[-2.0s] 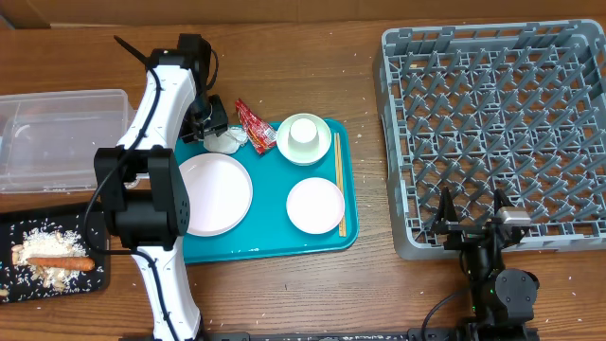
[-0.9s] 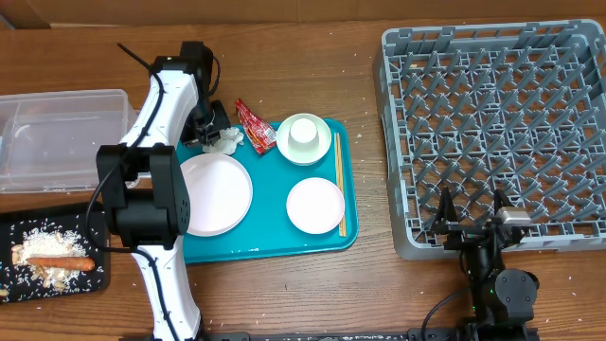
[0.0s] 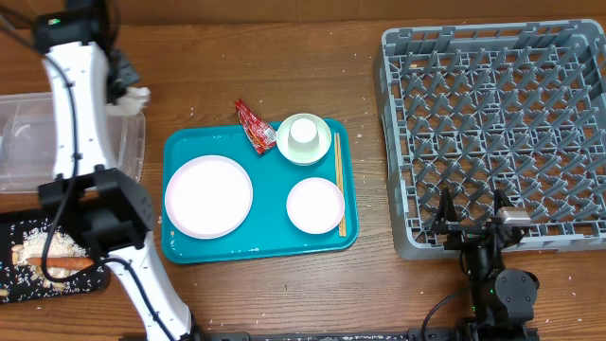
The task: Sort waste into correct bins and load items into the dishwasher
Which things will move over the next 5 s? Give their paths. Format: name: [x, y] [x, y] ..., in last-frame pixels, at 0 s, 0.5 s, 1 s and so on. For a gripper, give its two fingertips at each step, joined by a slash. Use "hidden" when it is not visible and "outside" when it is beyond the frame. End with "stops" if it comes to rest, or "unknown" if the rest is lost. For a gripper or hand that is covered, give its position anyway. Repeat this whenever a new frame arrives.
crumpled white napkin: [127, 101] [87, 148] [74, 155] stops
robot's left gripper: [109, 100]/[109, 100] [38, 143]/[73, 116] [111, 120]/[140, 97] [201, 100]/[227, 88] [240, 114]/[262, 104] [233, 116]/[255, 107] stops

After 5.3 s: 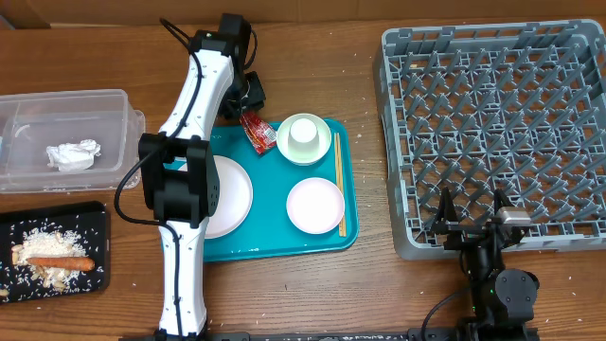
red wrapper: [256, 128] [254, 132] [217, 101] [74, 109] [88, 139] [88, 139] hidden hidden hidden hidden hidden
robot's left gripper: [241, 114]/[254, 109] [244, 115]/[244, 115] [202, 83]/[202, 83] [47, 93]/[47, 93] [9, 142]/[43, 101] [81, 116]/[113, 79] [143, 97]/[180, 69] [152, 96]/[190, 69] stops
robot's right gripper: [444, 189]/[494, 191] [444, 189]/[494, 191] [444, 189]/[494, 191] [444, 189]/[494, 191] [444, 189]/[494, 191] [444, 189]/[494, 191] [444, 189]/[494, 191] [421, 201]/[459, 181] [423, 220]/[449, 187] [412, 174]/[449, 160] [306, 196]/[346, 180]

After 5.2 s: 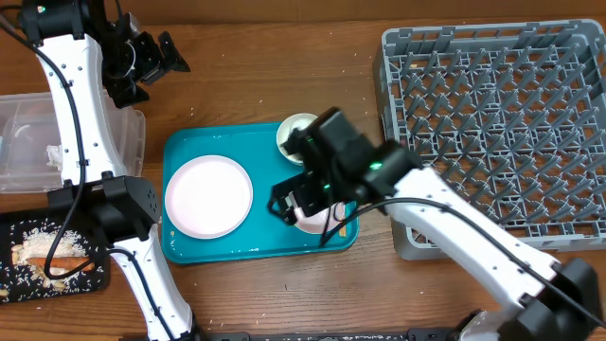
small pink bowl: [315, 206] [315, 206] [315, 206] [315, 206] [315, 206] [315, 205] [319, 191] [428, 111] [490, 64] [499, 67] [520, 83]
robot's right gripper: [271, 211]/[308, 191] [283, 203]/[325, 188] [271, 207]/[307, 194] [282, 216]/[302, 209] [284, 218]/[301, 213] [287, 217]/[290, 216] [289, 196]/[289, 196] [414, 89]/[414, 89] [495, 49]/[495, 49] [515, 66]/[515, 66] [528, 76]/[528, 76]

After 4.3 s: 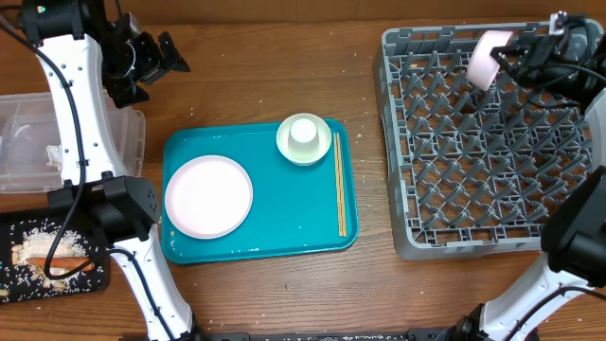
small pink bowl: [489, 60] [510, 76] [523, 87] [520, 90] [517, 93] [520, 105] [528, 125] hidden [530, 131] stops
white cup: [303, 135] [303, 135] [303, 135] [303, 135] [303, 135] [303, 135] [303, 135] [303, 135] [303, 135] [303, 135] [341, 132]
robot's right gripper: [492, 55]/[492, 55] [529, 73]/[530, 75] [534, 74]/[534, 74] [524, 72]/[524, 72] [519, 82]/[519, 82] [542, 90]/[544, 96] [588, 83]/[594, 99] [426, 50]/[467, 72] [292, 116]/[338, 113] [284, 134]/[327, 130] [292, 134]/[318, 132]

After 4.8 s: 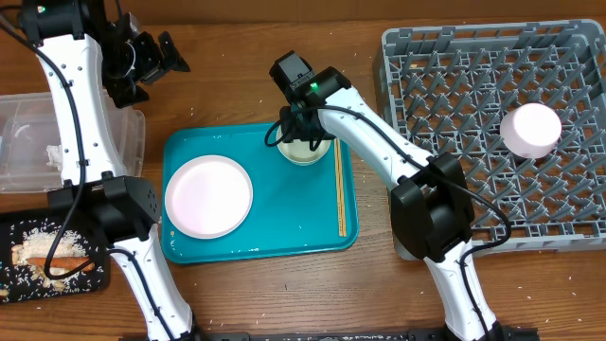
white cup: [303, 135] [416, 124] [528, 112] [592, 115] [582, 138] [582, 137] [582, 137] [582, 137] [582, 137] [582, 137] hidden
pale greenish-white bowl: [304, 139] [304, 140] [305, 140] [305, 140] [305, 140] [305, 140] [305, 140] hidden hidden [334, 94] [405, 65]
robot's right gripper: [292, 135]/[318, 132] [308, 116]/[335, 115] [560, 28]/[588, 50] [589, 107]/outside [585, 100]/outside [527, 41]/[565, 77] [292, 105]/[329, 102] [266, 160]/[296, 148] [283, 160]/[290, 156] [286, 126]/[286, 126] [420, 43]/[420, 43]

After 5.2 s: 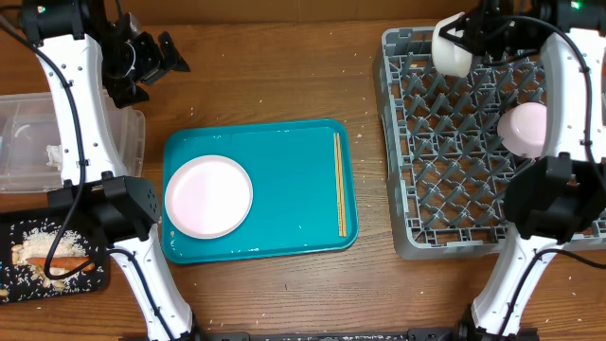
pale greenish-white bowl: [452, 45] [437, 61] [457, 78] [470, 86] [473, 87] [473, 87] [473, 87] [473, 87] [473, 87] [473, 87] hidden
wooden chopstick: [338, 185] [338, 185] [338, 185] [338, 185] [338, 185] [338, 185] [338, 185] [337, 184] [334, 184] [374, 100] [386, 107]
robot's right gripper: [440, 36]/[440, 37] [436, 52]/[436, 52] [482, 59]/[483, 66] [530, 37]/[546, 63] [416, 59]/[448, 72] [315, 158]/[336, 158] [314, 184]/[334, 183] [321, 185]/[342, 184] [333, 191]/[333, 191] [380, 101]/[381, 101] [426, 81]/[426, 81]

